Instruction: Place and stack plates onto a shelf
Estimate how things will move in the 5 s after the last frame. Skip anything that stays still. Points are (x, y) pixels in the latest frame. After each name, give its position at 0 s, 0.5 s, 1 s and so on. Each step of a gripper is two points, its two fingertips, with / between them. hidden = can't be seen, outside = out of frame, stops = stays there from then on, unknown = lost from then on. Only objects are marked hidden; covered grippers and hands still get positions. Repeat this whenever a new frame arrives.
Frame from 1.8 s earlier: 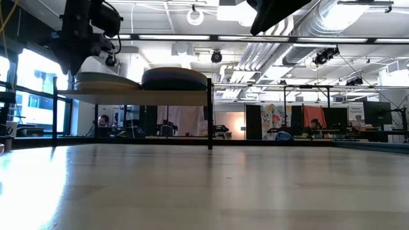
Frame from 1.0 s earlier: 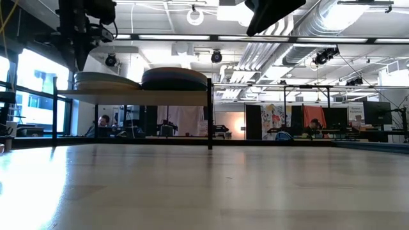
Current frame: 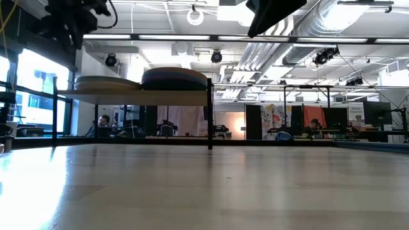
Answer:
orange plate: hidden hidden hidden hidden hidden hidden hidden (9, 156) (29, 111) (72, 23) (129, 24)
robot's left gripper: (71, 55)/(78, 51) (59, 31)/(64, 24) (32, 47)/(35, 40) outside outside outside outside outside outside (45, 55)/(46, 55) (94, 47)/(94, 47)
robot's right gripper: (258, 32)/(252, 35) (259, 33)/(253, 36) (261, 37)/(255, 39) (261, 39)/(256, 41) (260, 41)/(255, 43) (260, 41)/(254, 43) (260, 41)/(255, 43) (260, 41)/(255, 43) (260, 41)/(255, 43) (259, 40)/(254, 43) (257, 39)/(252, 42)

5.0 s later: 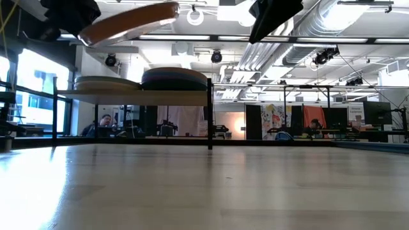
orange plate: (129, 24) (132, 21) (133, 22) (130, 41) (126, 57) (118, 63) (110, 69) (107, 80) stops
robot's left gripper: (94, 47)/(94, 47) (109, 30)/(109, 30) (102, 28)/(102, 28) (94, 41)/(94, 41) (97, 56)/(97, 56) (76, 60)/(76, 60) (79, 63)/(79, 63) (77, 63)/(83, 63) (88, 62)/(93, 61) (119, 72)/(124, 71) (123, 87)/(127, 86)

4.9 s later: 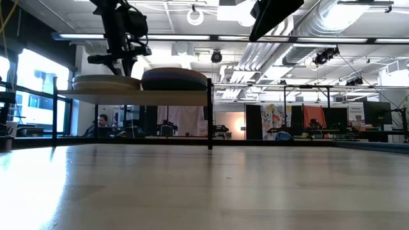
robot's left gripper: (123, 84)/(128, 83) (118, 88)/(123, 87) (131, 63)/(135, 61) (122, 15)/(124, 11) (90, 59)/(93, 56) (83, 78)/(87, 77) (91, 84)/(95, 84) (104, 66)/(108, 64) (127, 47)/(128, 43) (119, 79)/(118, 73) (100, 119)/(98, 116)
robot's right gripper: (257, 35)/(253, 39) (257, 35)/(253, 40) (258, 39)/(253, 42) (260, 69)/(258, 73) (252, 54)/(250, 58) (253, 55)/(251, 59) (253, 55)/(251, 59) (257, 63)/(254, 67) (251, 87)/(249, 90) (261, 103)/(259, 106) (262, 105)/(260, 108)

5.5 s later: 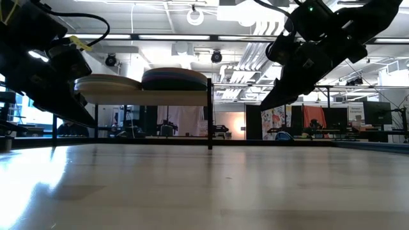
robot's left gripper: (95, 125)/(92, 123) (93, 129)/(91, 127) (96, 121)/(93, 119) (104, 78)/(101, 73) (102, 54)/(99, 48) (100, 39)/(96, 33) stops
robot's right gripper: (262, 105)/(260, 108) (262, 105)/(260, 108) (264, 97)/(262, 101) (284, 21)/(281, 28) outside outside (322, 67)/(316, 71) (321, 54)/(316, 59) stops

